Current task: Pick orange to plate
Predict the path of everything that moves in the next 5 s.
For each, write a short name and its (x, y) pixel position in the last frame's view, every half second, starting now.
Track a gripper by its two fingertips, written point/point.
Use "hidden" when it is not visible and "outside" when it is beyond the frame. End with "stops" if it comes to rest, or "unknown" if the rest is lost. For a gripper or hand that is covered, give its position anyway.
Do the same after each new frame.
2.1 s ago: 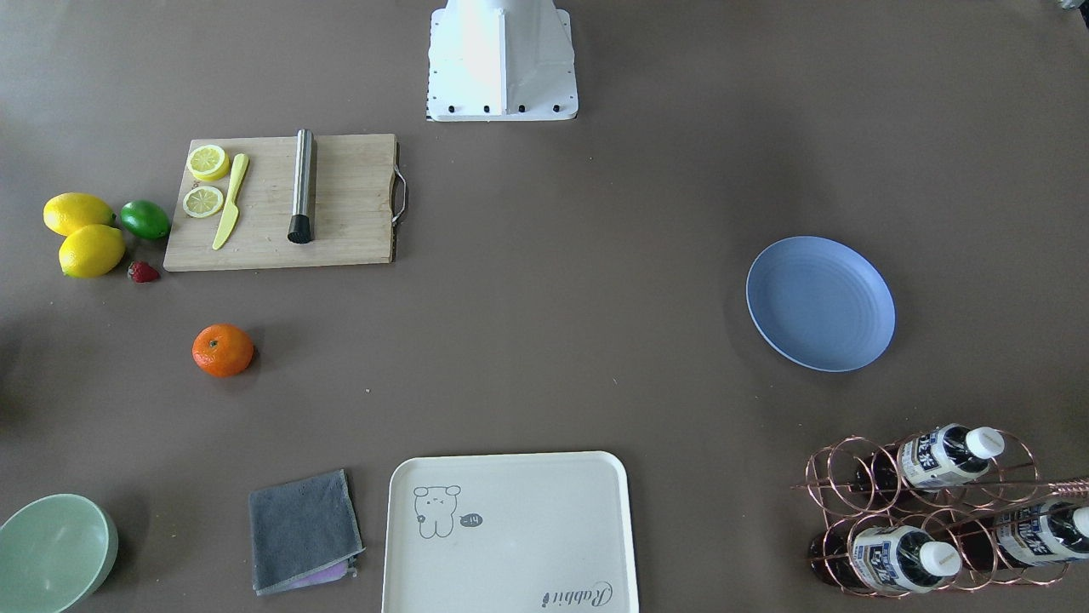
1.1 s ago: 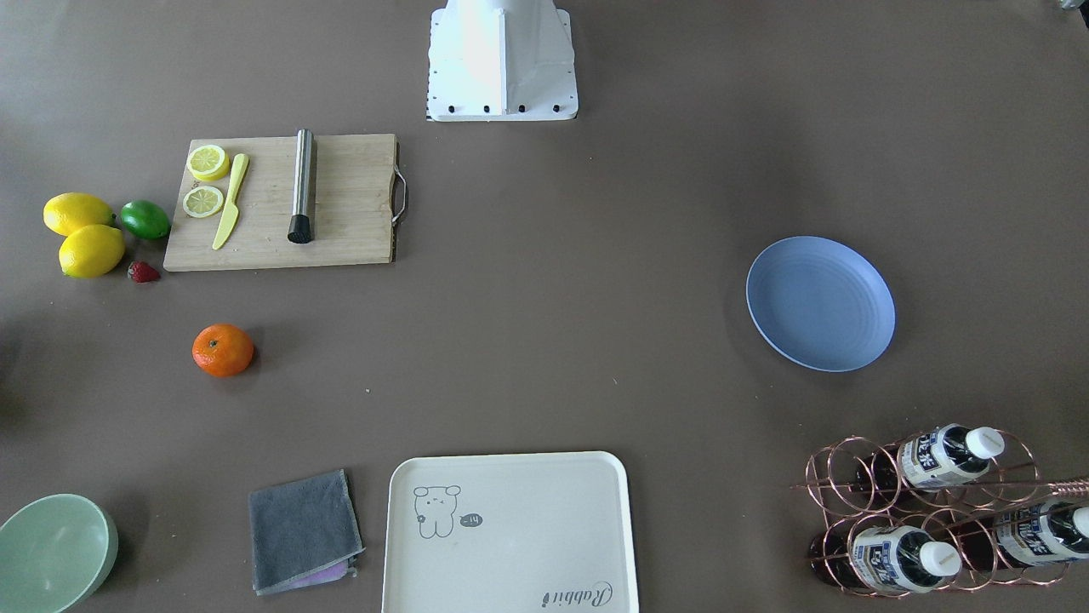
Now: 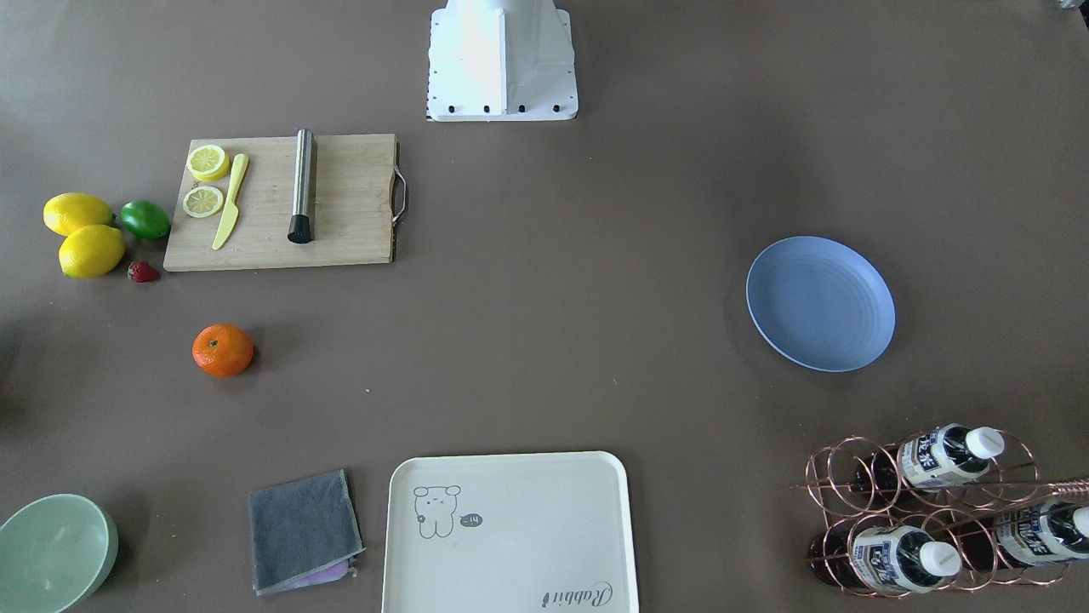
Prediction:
robot's left gripper: outside outside outside outside outside outside outside outside outside outside (1069, 286)/(1009, 279)

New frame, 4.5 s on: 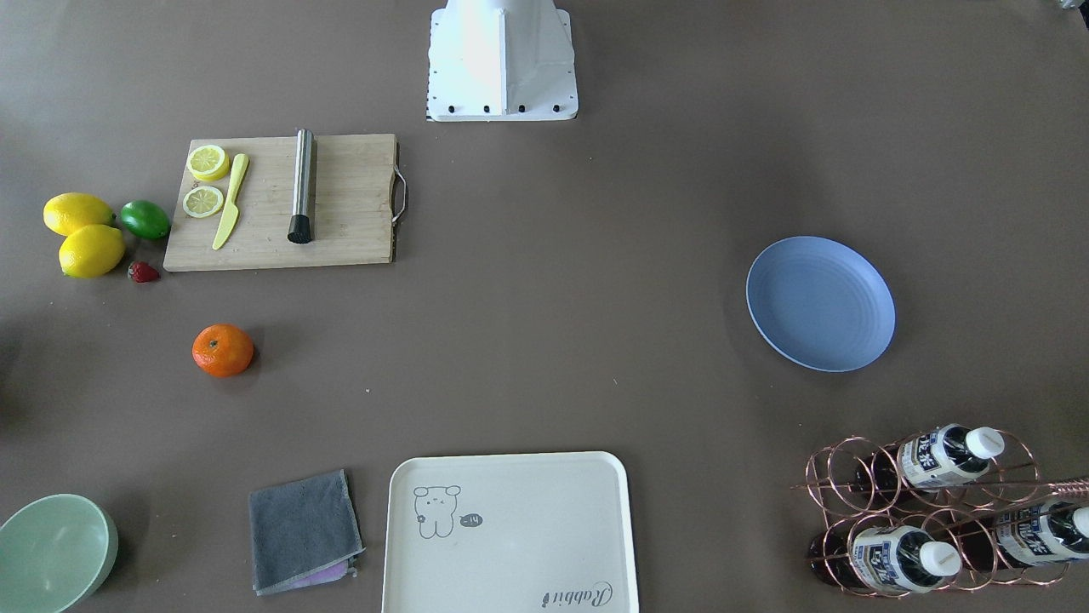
blue plate: (820, 303) (820, 303) (820, 303) (820, 303) (817, 300) (809, 293) (751, 291) (669, 291) (587, 291) (529, 284) (488, 272)
robot's left gripper: outside (1076, 285)/(1015, 278) (965, 293)/(915, 286) (907, 300)/(859, 291) (889, 300)/(849, 292) (865, 295)/(859, 293) (852, 291)/(849, 290) (799, 289)/(796, 289) (670, 289)/(668, 289) (570, 255)/(568, 255) (551, 254)/(548, 254)
robot's right gripper: outside outside outside outside outside outside outside outside (62, 339)/outside (186, 348)/(115, 355) (233, 343)/(165, 349)

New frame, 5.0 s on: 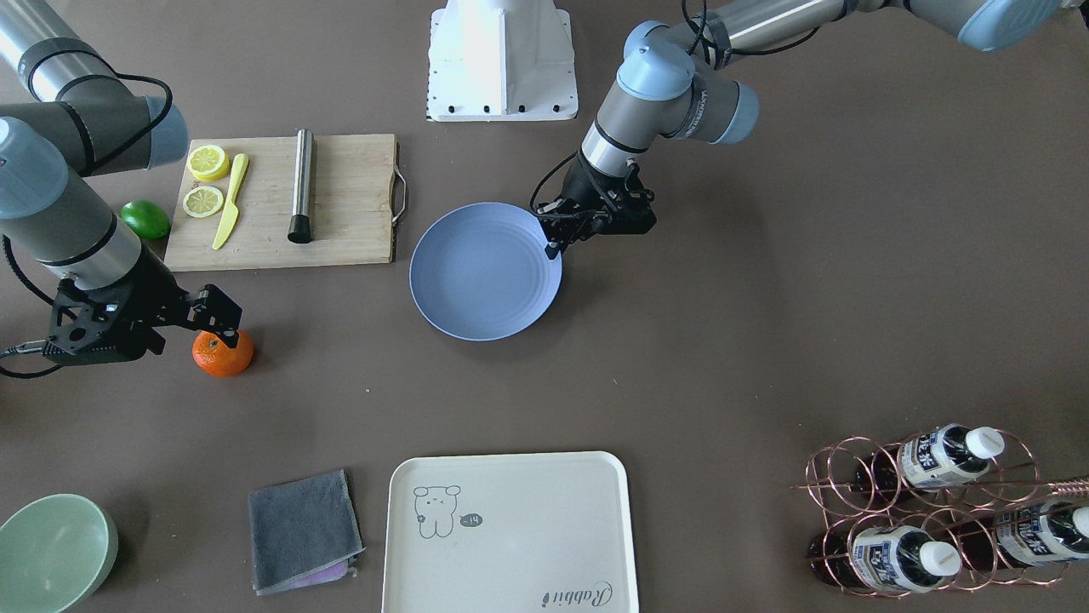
blue plate: (485, 271) (498, 294) (507, 310) stops
orange: (223, 351) (223, 351) (223, 351) (224, 353) (224, 354) (302, 334) (398, 308) (475, 291) (501, 295) stops
robot's left gripper: (553, 257)/(550, 257) (581, 292)/(576, 292) (608, 293)/(566, 296) (616, 291)/(565, 294) (620, 293)/(569, 296) (688, 314)/(630, 309) (817, 318)/(754, 310) (943, 305)/(878, 304) (975, 301)/(909, 300) stops
robot's right gripper: (234, 343)/(166, 349) (242, 342)/(175, 347) (254, 340)/(187, 345) (256, 348)/(190, 352) (252, 356)/(195, 359) (304, 344)/(251, 350) (430, 310)/(378, 317) (509, 292)/(459, 299) (526, 302)/(478, 307) (529, 310)/(481, 315) (534, 310)/(472, 317)

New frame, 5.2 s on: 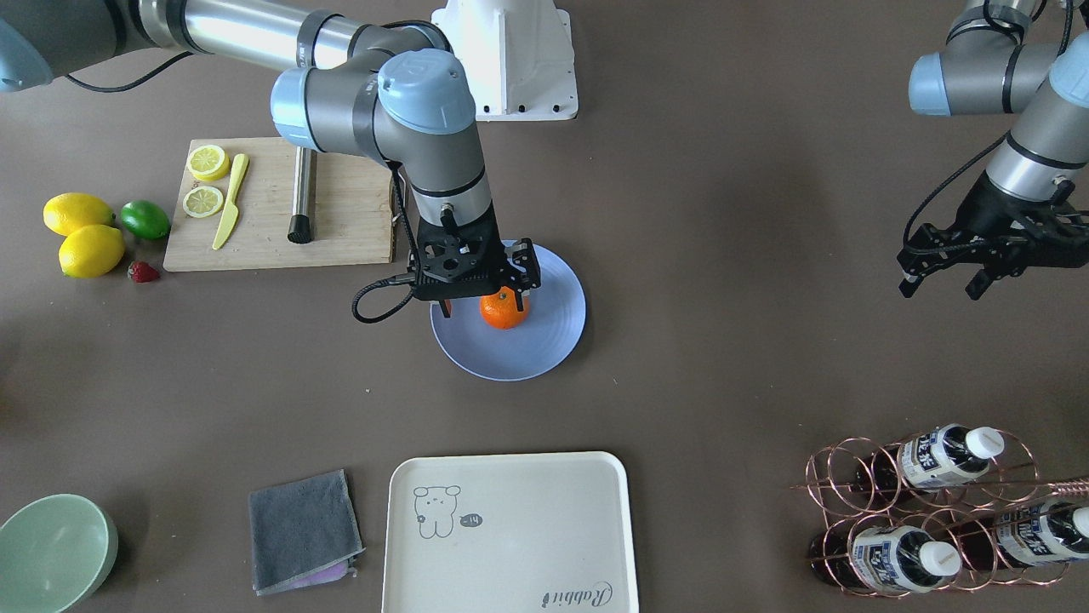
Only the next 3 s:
robot's left gripper: (968, 297)/(904, 295) (1056, 276)/(985, 269) outside outside outside stops
robot's right gripper: (520, 309)/(454, 316) (345, 292)/(269, 300) (68, 281)/outside outside outside stops

